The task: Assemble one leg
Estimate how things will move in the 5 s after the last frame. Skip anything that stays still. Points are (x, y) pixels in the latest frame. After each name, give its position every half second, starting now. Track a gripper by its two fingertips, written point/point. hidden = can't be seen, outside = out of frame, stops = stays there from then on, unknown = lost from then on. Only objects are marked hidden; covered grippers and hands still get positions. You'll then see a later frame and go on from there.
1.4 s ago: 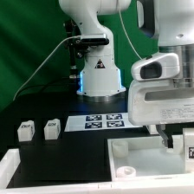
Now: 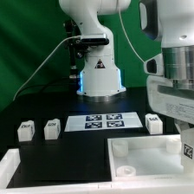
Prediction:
gripper: (192, 145)/outside outside outside (187, 143)/outside (171, 145)/outside (176, 145)/outside (184, 144)/outside (191, 144)/outside (192, 144)/(192, 151) (192, 140)/outside outside

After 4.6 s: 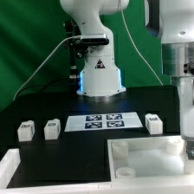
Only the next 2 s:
gripper: (192, 140)/outside outside outside stops

